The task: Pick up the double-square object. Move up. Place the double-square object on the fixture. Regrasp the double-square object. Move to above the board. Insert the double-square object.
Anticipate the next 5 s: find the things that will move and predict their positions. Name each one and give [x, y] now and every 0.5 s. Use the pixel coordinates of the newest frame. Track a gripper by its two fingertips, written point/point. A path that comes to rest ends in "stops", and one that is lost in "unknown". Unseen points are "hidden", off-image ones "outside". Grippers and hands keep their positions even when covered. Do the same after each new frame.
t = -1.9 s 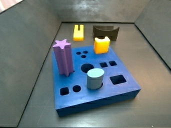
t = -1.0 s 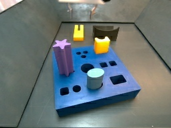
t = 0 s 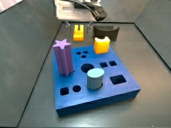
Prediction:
yellow double-square peg: [79, 33] [79, 33] [79, 33] [78, 33] [77, 32] [77, 29] [77, 22] [76, 12] [77, 4] [82, 0] [91, 0]
gripper: [87, 34]/[72, 33] [87, 37]/[72, 37] [84, 38]/[75, 38] [82, 37]/[76, 37] [81, 38]/[74, 38] [81, 33]/[74, 32] [81, 27]/[74, 26] [81, 17]/[73, 17] [80, 5]/[72, 5] [88, 0]/[79, 0] outside

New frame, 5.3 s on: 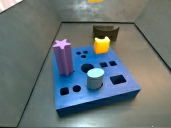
yellow double-square peg: [96, 0] [102, 1] [108, 3] [108, 6] [107, 10] [107, 14] [106, 21] [106, 28] stops
gripper: outside [106, 4]/[97, 4] [114, 6]/[105, 6] [115, 6]/[106, 6] [115, 5]/[106, 5] [113, 16]/[104, 16] [115, 27]/[100, 27] [119, 18]/[100, 17] [122, 3]/[102, 3] outside outside

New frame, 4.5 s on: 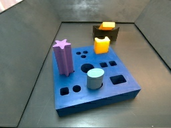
yellow double-square peg: [106, 28] [106, 28] [106, 28] [106, 28] [106, 28] [106, 28] [106, 28] [106, 28] [106, 28] [107, 26] [110, 16]
gripper: outside outside outside outside outside outside outside [119, 9]/[101, 9] [117, 21]/[100, 22] [112, 25]/[105, 25] [115, 15]/[107, 15]

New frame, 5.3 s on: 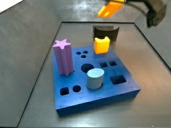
yellow double-square peg: [112, 7] [100, 2] [90, 0] [83, 1] [88, 3] [96, 9] [110, 25] [117, 29] [116, 37] [115, 38] [114, 40]
gripper: [117, 6]/[108, 5] outside outside outside outside outside [118, 11]/[105, 11] [126, 15]/[114, 16] [122, 27]/[111, 28] [121, 30]/[109, 31] [120, 30]/[109, 31]

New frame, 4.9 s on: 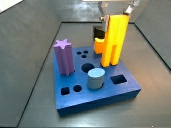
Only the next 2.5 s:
yellow double-square peg: [114, 40] [115, 41] [116, 41] [114, 40] [112, 45] [108, 55]
gripper: [120, 29]/[109, 31] [120, 31]/[108, 34] [122, 31]/[110, 33] [120, 29]/[108, 31] [117, 35]/[106, 37] [114, 45]/[103, 47]

